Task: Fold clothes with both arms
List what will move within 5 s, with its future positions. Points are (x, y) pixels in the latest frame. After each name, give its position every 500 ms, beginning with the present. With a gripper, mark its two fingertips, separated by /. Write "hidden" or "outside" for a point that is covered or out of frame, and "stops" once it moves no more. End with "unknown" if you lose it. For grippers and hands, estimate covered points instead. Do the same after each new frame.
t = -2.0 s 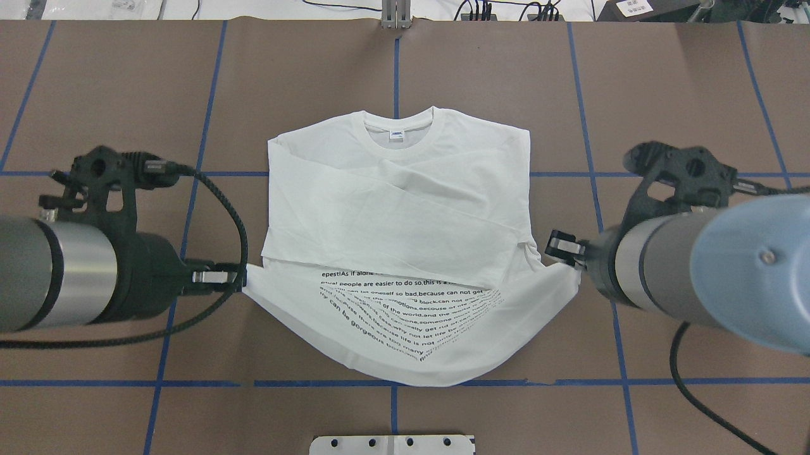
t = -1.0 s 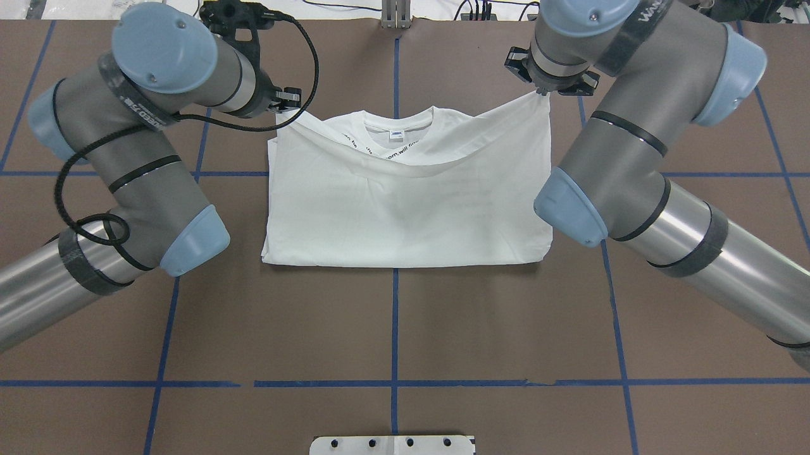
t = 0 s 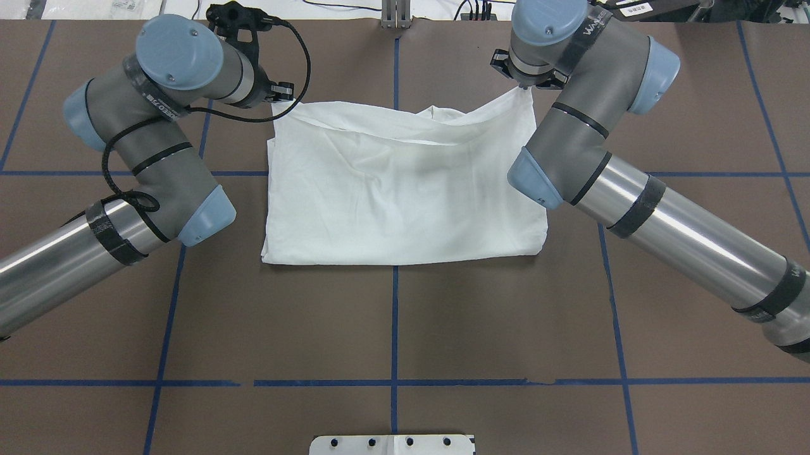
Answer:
white T-shirt: (405, 186) (402, 184) (401, 187) (401, 187) (401, 187) (401, 187) (396, 185) (378, 178) (361, 170) (346, 147) (338, 133)
robot's left gripper: (273, 97)/(274, 97) (265, 97)/(265, 97) (248, 96)/(279, 103) (239, 165)/(281, 174) (259, 227)/(298, 234) (265, 239)/(292, 245) (278, 245)/(285, 247) (254, 240)/(255, 240) (225, 144)/(227, 145) (246, 64)/(247, 64) (228, 42)/(245, 48)
robot's right gripper: (524, 85)/(525, 85) (522, 90)/(526, 91) (503, 85)/(537, 94) (499, 85)/(545, 97) (498, 86)/(544, 97) (497, 86)/(544, 98) (496, 87)/(542, 99) (494, 88)/(541, 100) (489, 91)/(536, 103) (479, 96)/(526, 108) (452, 108)/(498, 123)

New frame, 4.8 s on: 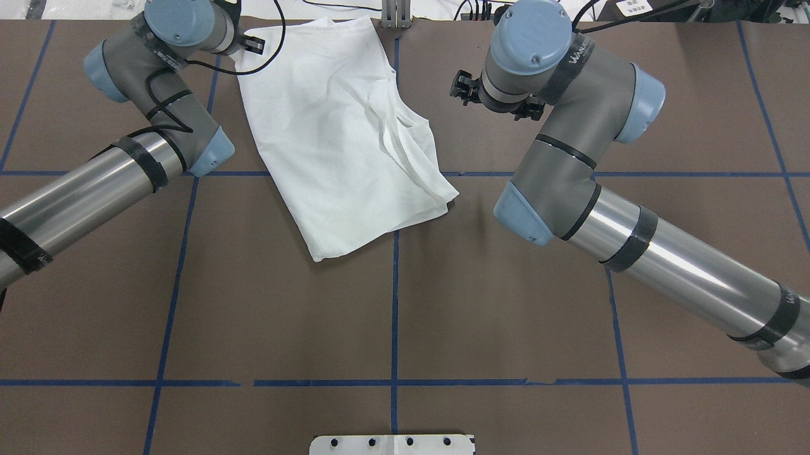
white T-shirt: (338, 133) (338, 133) (338, 133) (338, 133) (338, 133) (338, 133) (338, 133) (337, 149) (382, 188) (395, 199) (400, 202)
robot's left gripper: (241, 44)/(246, 45) (207, 48)/(240, 60) (190, 57)/(231, 71) stops
robot's right gripper: (468, 102)/(515, 115) (427, 105)/(471, 123) (403, 110)/(438, 126) (408, 127)/(440, 139) (415, 135)/(443, 145) (420, 139)/(438, 145) (421, 138)/(423, 139) (415, 163)/(416, 163) (460, 218)/(462, 218) (474, 222)/(487, 225) (425, 192)/(471, 201)

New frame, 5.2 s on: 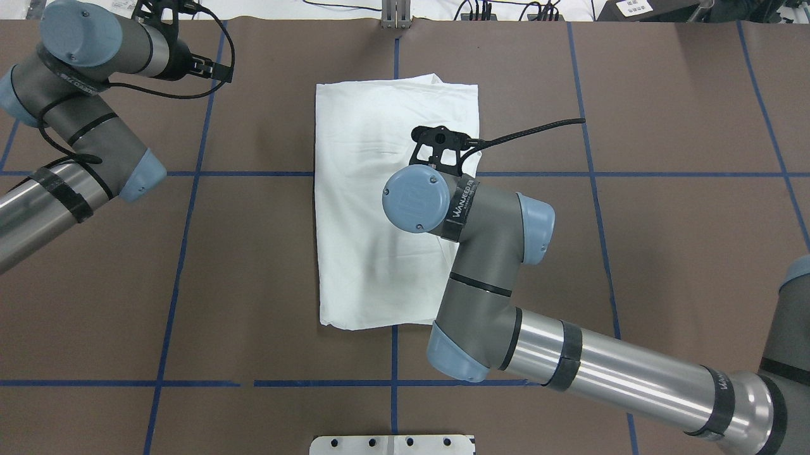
robot's left gripper: (190, 63)/(231, 76) (189, 64)/(230, 77) (188, 66)/(230, 79) (189, 67)/(230, 79) (191, 68)/(232, 81) (195, 70)/(236, 82) (209, 120)/(249, 125) (238, 223)/(278, 222) (279, 289)/(322, 285) (314, 301)/(357, 296) (318, 311)/(360, 307)
robot's right gripper: (418, 191)/(464, 199) (428, 211)/(464, 216) (441, 221)/(458, 222) (463, 213)/(463, 213) (504, 214)/(506, 214) (477, 209)/(510, 210) (478, 223)/(529, 226) (507, 249)/(556, 259) (533, 269)/(577, 281) stops

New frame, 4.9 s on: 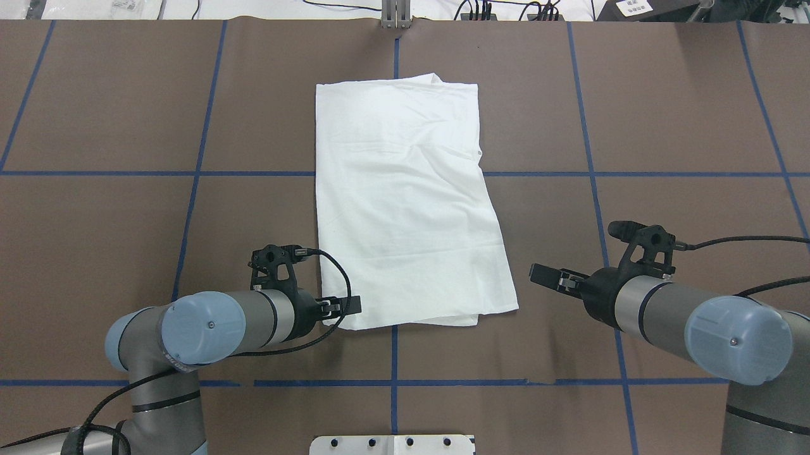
robot's left gripper: (317, 308)/(359, 304) (323, 317)/(362, 313) (345, 315)/(348, 315) stops
robot's right gripper: (533, 270)/(577, 282) (533, 271)/(577, 283) (530, 273)/(575, 285) (499, 277)/(542, 300) (458, 291)/(495, 324) (449, 292)/(484, 328) (445, 291)/(478, 326) (446, 289)/(478, 324) (442, 287)/(471, 320) (450, 296)/(454, 300) (458, 295)/(461, 299)

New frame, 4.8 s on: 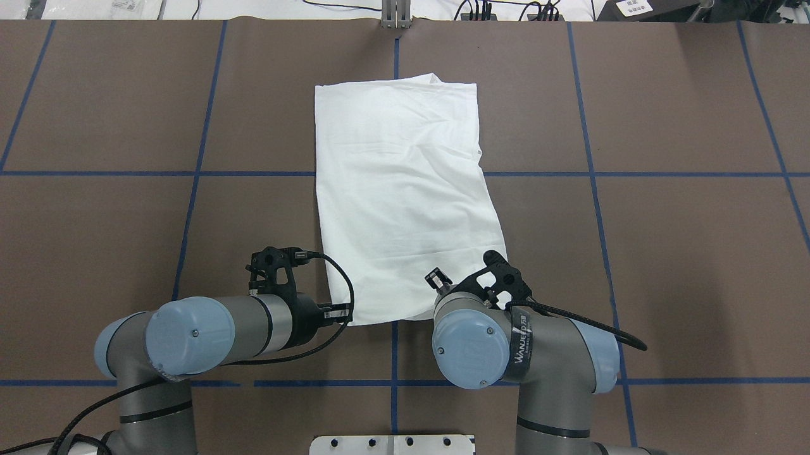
white T-shirt: (406, 202) (403, 221) (399, 239) (399, 232) (399, 219) (399, 206) (399, 202) stops
robot's left gripper: (347, 310)/(350, 310) (341, 320)/(344, 320) (328, 323)/(332, 323) (324, 236)/(328, 235) (323, 171)/(326, 171) (319, 158)/(323, 158) (305, 151)/(336, 153) (270, 125)/(312, 136) (260, 124)/(302, 136) stops
robot's right gripper: (453, 292)/(456, 295) (463, 315)/(467, 319) (464, 310)/(468, 314) (455, 232)/(460, 236) (438, 170)/(442, 173) (430, 150)/(434, 153) (412, 135)/(436, 152) (398, 146)/(437, 169) (411, 134)/(446, 153) (423, 132)/(447, 144) (436, 139)/(439, 141)

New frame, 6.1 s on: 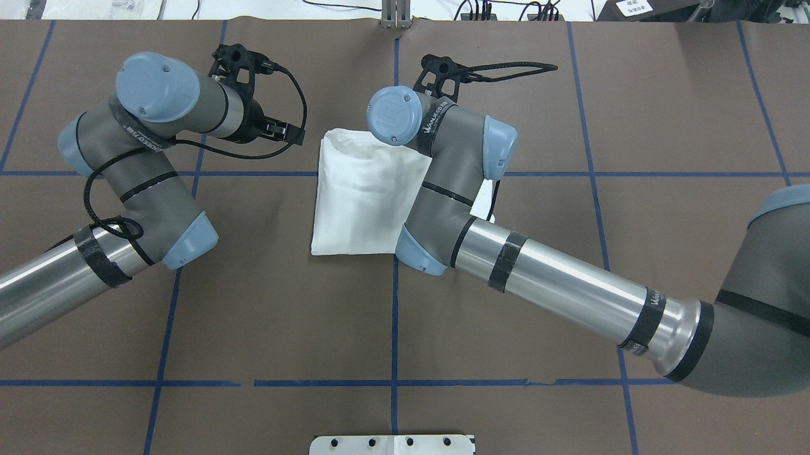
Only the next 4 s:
robot's left gripper: (259, 128)/(300, 139) (278, 143)/(320, 151) (303, 155)/(344, 162) (304, 138)/(345, 144) (278, 96)/(320, 100) (277, 84)/(320, 88) (212, 81)/(261, 97) (29, 57)/(79, 87) outside
robot's right gripper: (448, 122)/(461, 127) (436, 104)/(479, 113) (451, 104)/(497, 110) (457, 107)/(502, 113) (461, 111)/(506, 117) (461, 112)/(508, 117) (531, 113)/(583, 109) (704, 127)/(758, 111) outside

